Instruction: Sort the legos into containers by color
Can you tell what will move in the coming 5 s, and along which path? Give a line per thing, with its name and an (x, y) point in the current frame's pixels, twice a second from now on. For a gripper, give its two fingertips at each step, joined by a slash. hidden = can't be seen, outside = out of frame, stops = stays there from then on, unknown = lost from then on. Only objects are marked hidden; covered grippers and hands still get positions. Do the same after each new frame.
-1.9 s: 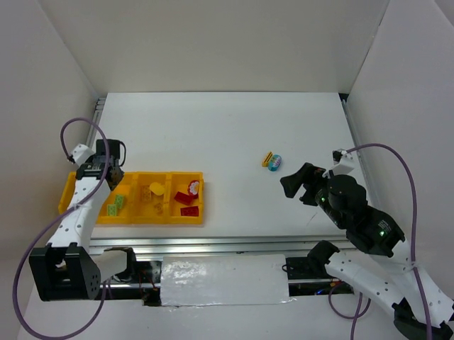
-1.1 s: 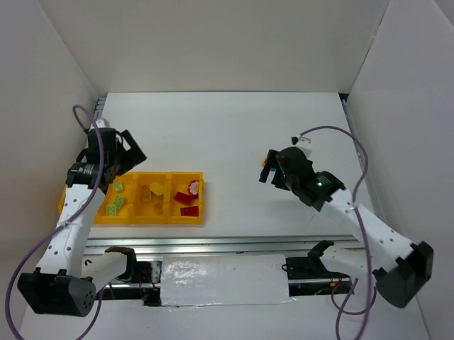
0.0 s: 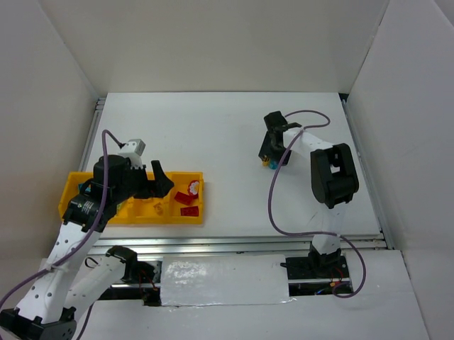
teal oval printed lego: (273, 162) (265, 167) (223, 174) (218, 176) (215, 178) (218, 181) (221, 195) (248, 178) (252, 180) (250, 184) (243, 183)
yellow lego with black stripes: (266, 160) (258, 167) (216, 177) (211, 181) hidden (209, 186) (209, 196) (186, 174) (151, 185) (150, 196) (151, 205)
robot's left gripper: (150, 183)/(173, 183) (153, 181)/(174, 178) (189, 178)/(200, 170) (205, 183)/(215, 178) (210, 181)/(215, 180) (210, 181)/(214, 183) (214, 194)/(215, 199) (201, 180)/(204, 184) (144, 185)/(152, 180) (130, 191)/(151, 179) (164, 175)/(180, 172)
robot's right gripper: (264, 160)/(278, 165) (256, 168)/(272, 170) (218, 186)/(232, 177) (210, 188)/(225, 180) (206, 189)/(222, 181) (230, 191)/(244, 180) (217, 195)/(223, 184) (240, 181)/(244, 176) (251, 175)/(257, 173) (248, 181)/(254, 179) (242, 180)/(246, 178)

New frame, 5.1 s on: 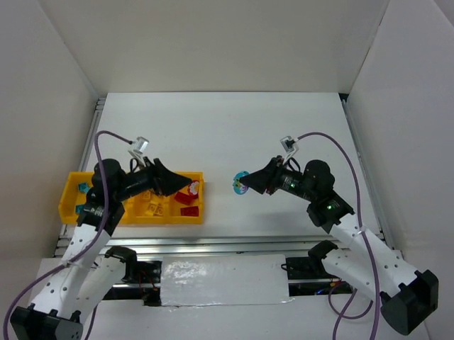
teal oval printed lego: (241, 183) (227, 189) (202, 177) (164, 146) (83, 191) (83, 191) hidden hidden (93, 191) stops
robot's left gripper: (180, 176)/(191, 179) (224, 195)/(226, 209) (224, 193)/(226, 200) (167, 148)/(175, 147) (74, 198)/(79, 189) (71, 204)/(82, 183) (100, 171)/(121, 155) (78, 180)/(108, 170) (49, 217)/(78, 200) (53, 224)/(80, 206) (56, 221)/(83, 203)
robot's right gripper: (240, 179)/(244, 177) (225, 188)/(225, 185) (220, 188)/(221, 183) (238, 172)/(249, 168) (242, 178)/(255, 173) (239, 183)/(252, 177) (247, 179)/(264, 175) (321, 173)/(344, 174) (364, 200)/(386, 197) (368, 207)/(389, 204) (363, 206)/(384, 204)

